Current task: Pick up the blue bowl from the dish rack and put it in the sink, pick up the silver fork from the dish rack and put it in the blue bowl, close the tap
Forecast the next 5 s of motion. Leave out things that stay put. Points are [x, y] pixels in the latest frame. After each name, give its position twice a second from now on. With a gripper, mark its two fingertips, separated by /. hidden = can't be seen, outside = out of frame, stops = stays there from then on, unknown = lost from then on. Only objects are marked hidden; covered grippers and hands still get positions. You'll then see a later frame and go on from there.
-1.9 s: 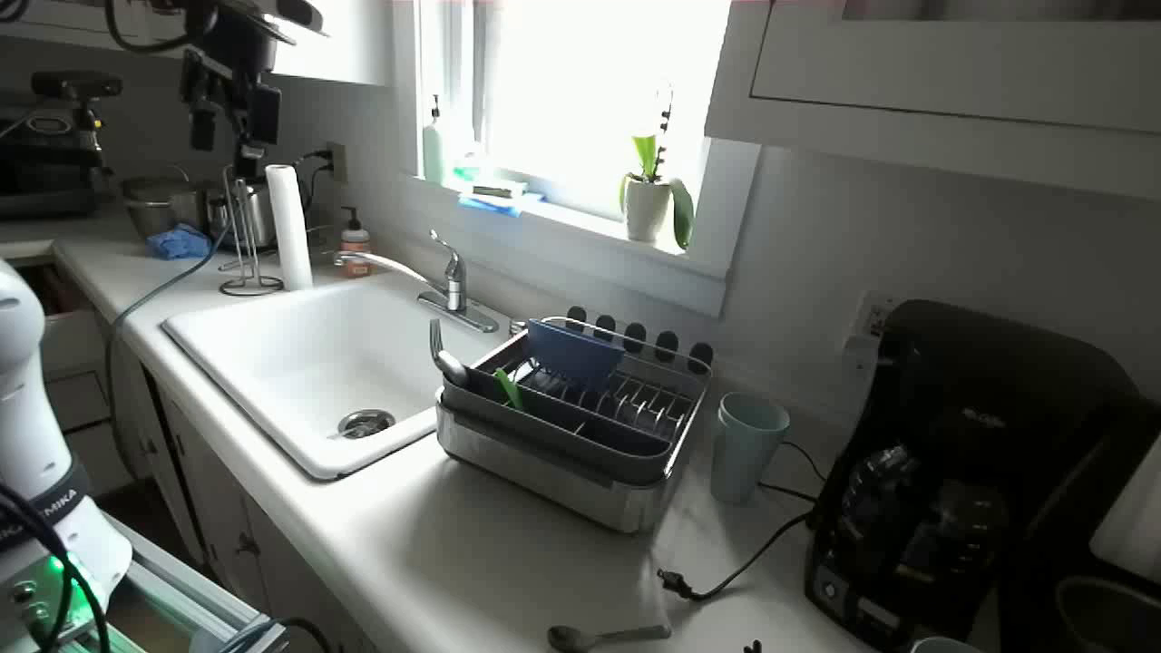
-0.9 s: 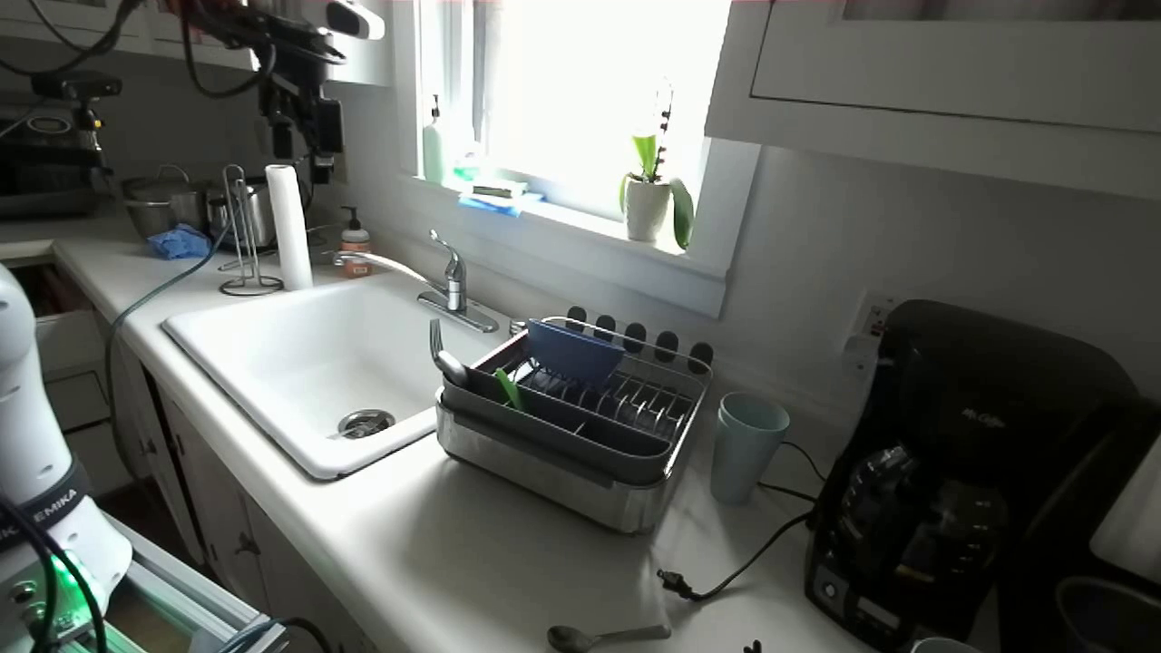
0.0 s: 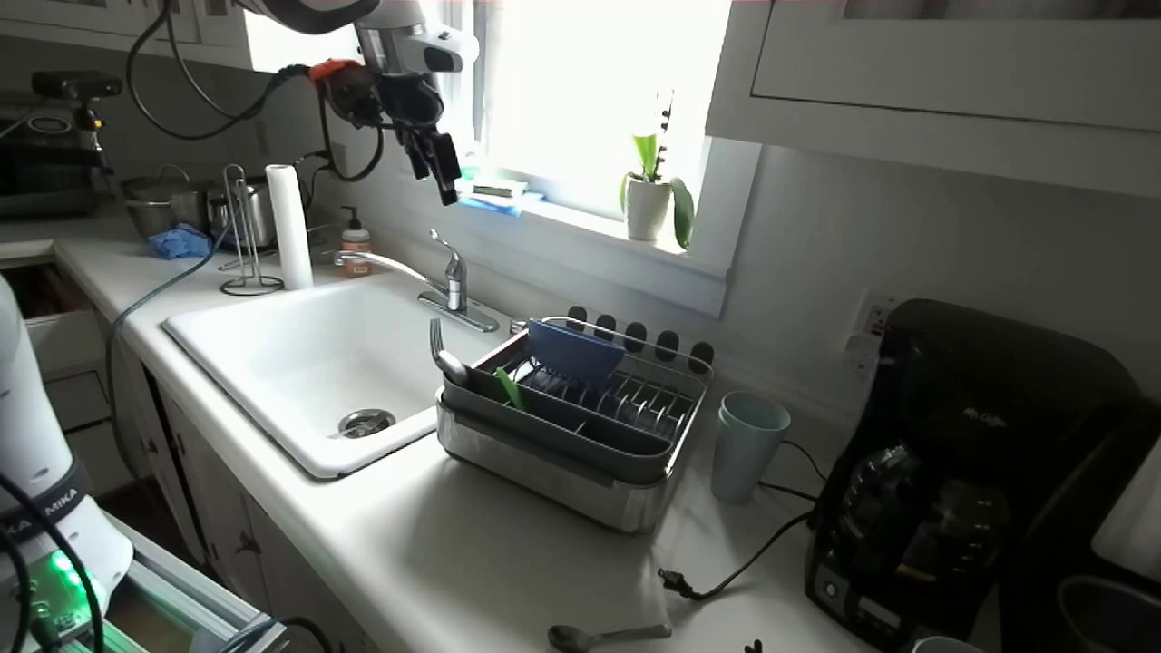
blue bowl: [573, 355] [573, 355] [573, 355] [573, 355] [575, 354] [580, 351] [576, 343] [567, 326] [554, 296] [516, 270] [462, 272]
gripper: [450, 203]/[425, 180] [472, 228]/[454, 207] [524, 295]/[520, 278] [543, 329]/[549, 317] [544, 343]/[554, 329] [541, 344]/[547, 337] [551, 329]/[552, 327] [560, 322]/[561, 321] [564, 292]/[564, 292] [538, 254]/[537, 253] [477, 267]/[476, 266]

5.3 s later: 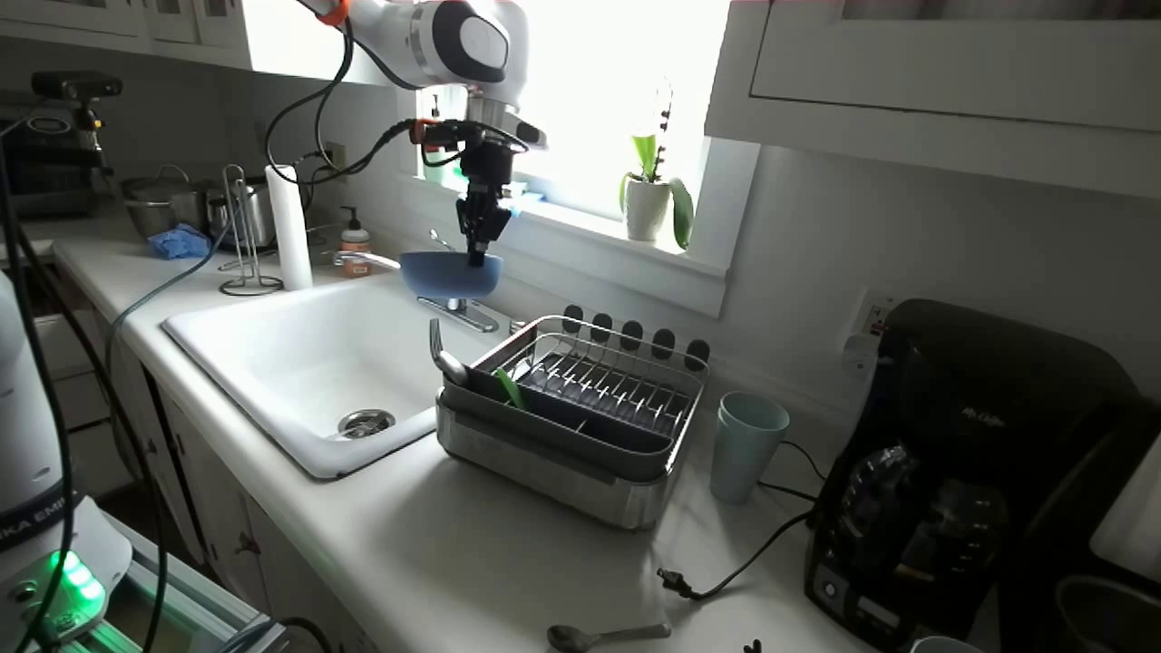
blue bowl: [450, 274] [422, 312] [409, 340] [405, 350] [406, 350] [404, 356] [400, 370] [397, 379] [397, 382] [401, 389] [414, 406]
gripper: [476, 267]/[474, 266] [451, 304]/[449, 303] [440, 343]/[438, 342] [442, 343]/[439, 343] [442, 343]/[439, 343] [441, 349]/[438, 348] [439, 364]/[436, 363] [437, 376]/[434, 375] [437, 376]/[435, 375] [436, 385]/[434, 384] [448, 404]/[446, 403]

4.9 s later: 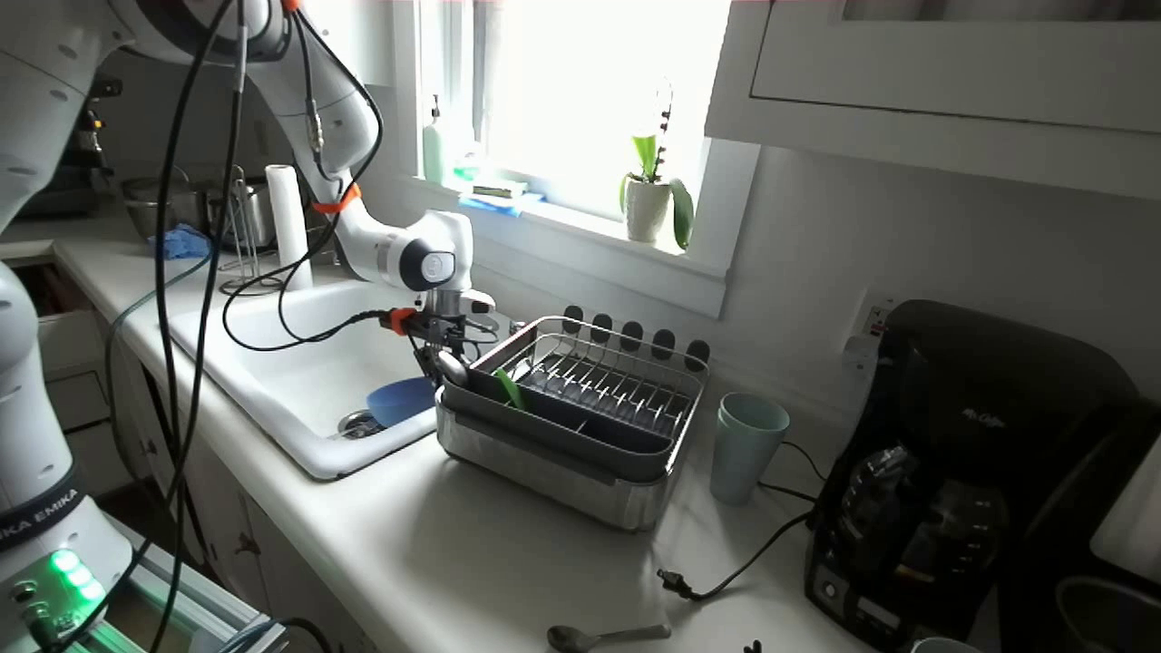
gripper: [444, 399]/[442, 398] [460, 414]/[458, 413] [483, 403]/[467, 397] [488, 368]/[461, 357] [495, 333]/[468, 323] [501, 304]/[470, 300] [500, 301]/[463, 298] [507, 303]/[467, 301] [499, 304]/[451, 299] [467, 311]/[414, 301] [455, 325]/[412, 317]

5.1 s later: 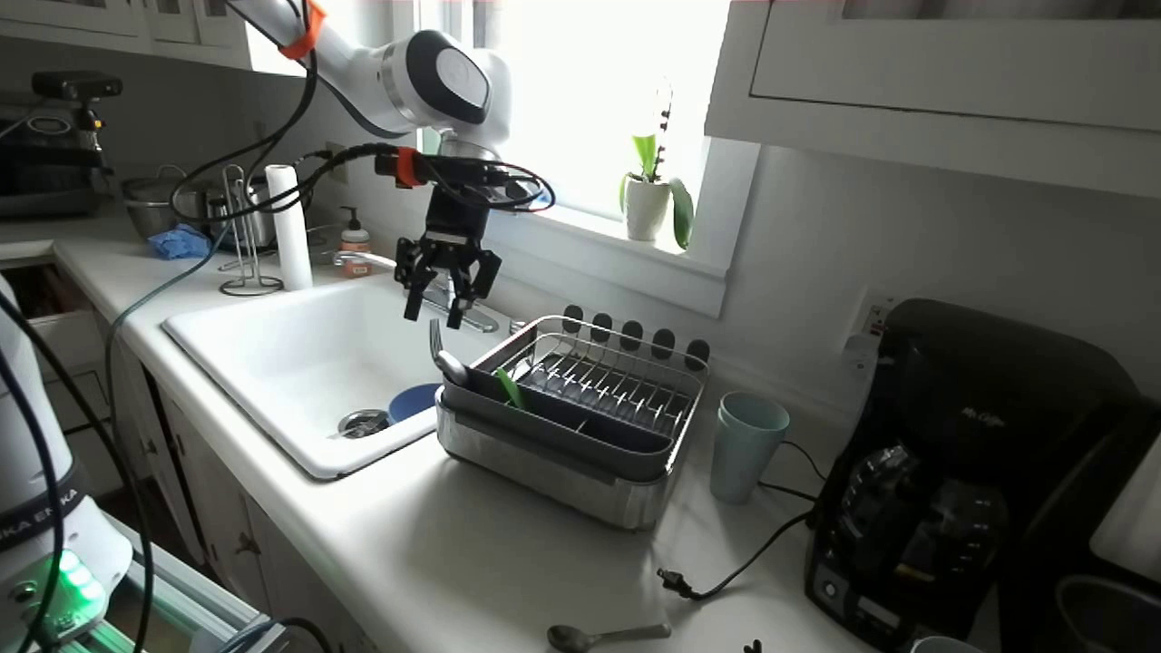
silver fork: [464, 379] [465, 379] [466, 379] [467, 374] [481, 351] [484, 320] [479, 268] [453, 252] [434, 264] [417, 284] [404, 306]
gripper: [453, 327]/[413, 321] [459, 335]/[419, 328] [447, 332]/[440, 331] [444, 326]/[443, 326] [461, 296]/[459, 296] [463, 262]/[462, 262] [452, 212]/[451, 212] [422, 196]/[421, 196] [408, 229]/[407, 229] [406, 233]/[404, 233] [373, 267]/[371, 268]

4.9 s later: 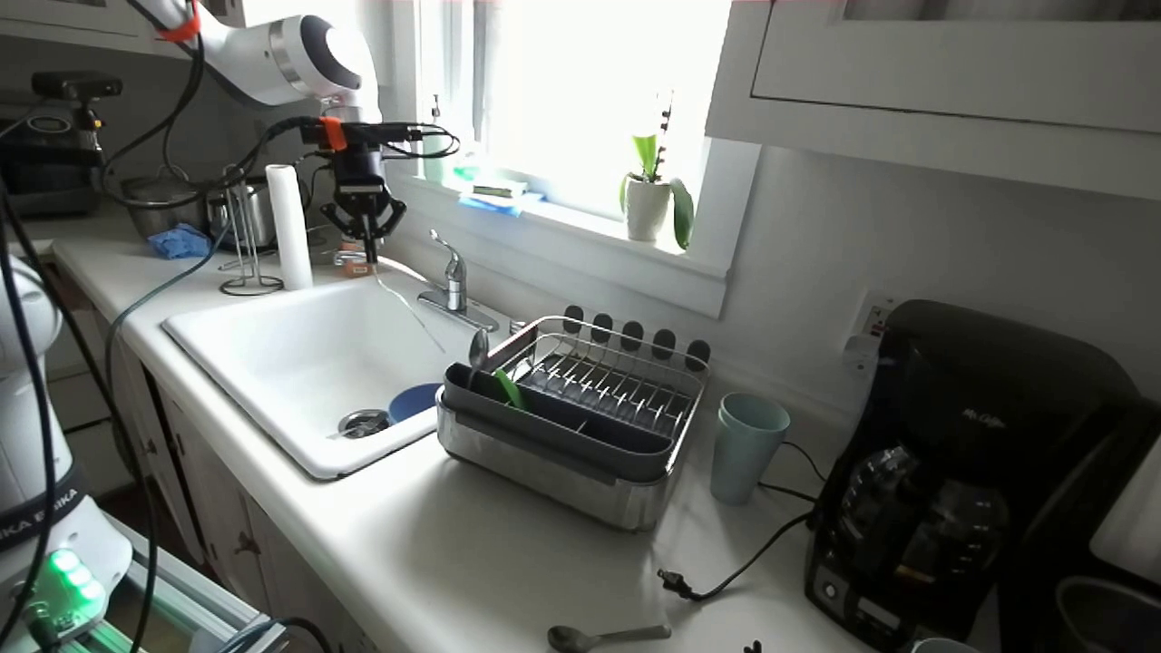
silver fork: [403, 301] [410, 336] [423, 361] [437, 373] [447, 382] [448, 386] [432, 393] [408, 403] stops
gripper: [376, 262]/[374, 263] [380, 298]/[379, 298] [394, 325]/[393, 325] [409, 337]/[407, 338] [420, 348]/[419, 348] [419, 351]/[418, 351] [432, 349]/[410, 352] [446, 339]/[405, 345] [452, 334]/[410, 338] [474, 308]/[429, 310] [491, 282]/[444, 284]

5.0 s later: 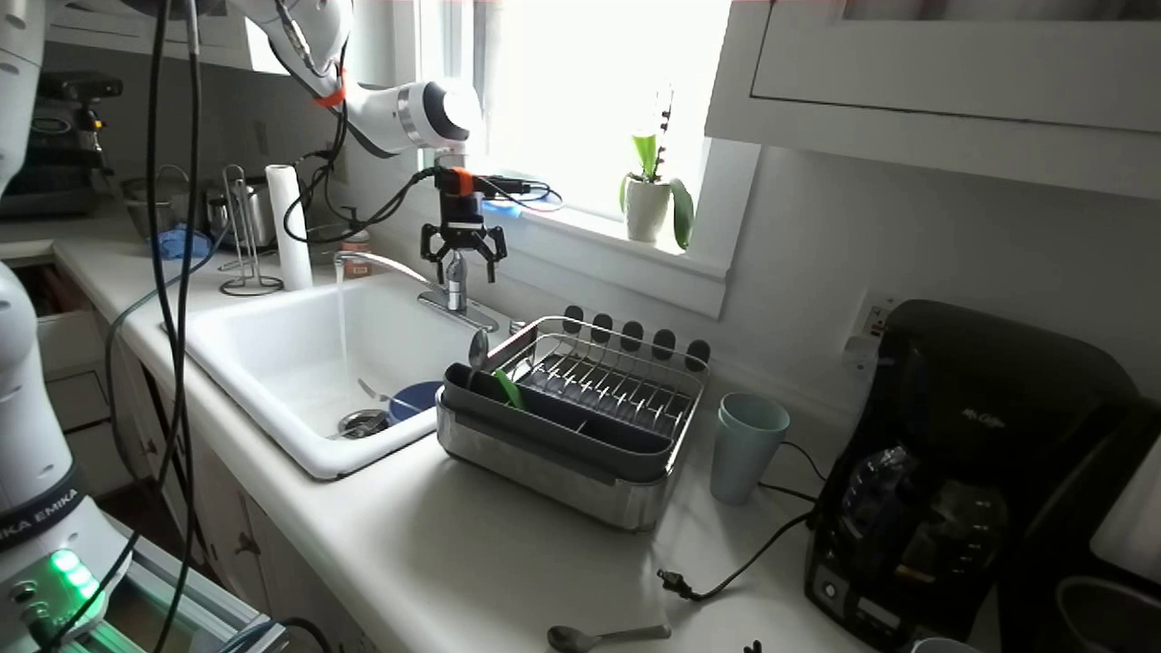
gripper: [491, 282]/[444, 284] [512, 284]/[466, 284] [520, 293]/[475, 291] [511, 284]/[466, 282] [470, 252]/[422, 247] [457, 230]/[411, 222] [451, 225]/[420, 219] [442, 224]/[434, 222] [442, 223]/[442, 223] [439, 235]/[438, 235] [440, 239]/[439, 239]

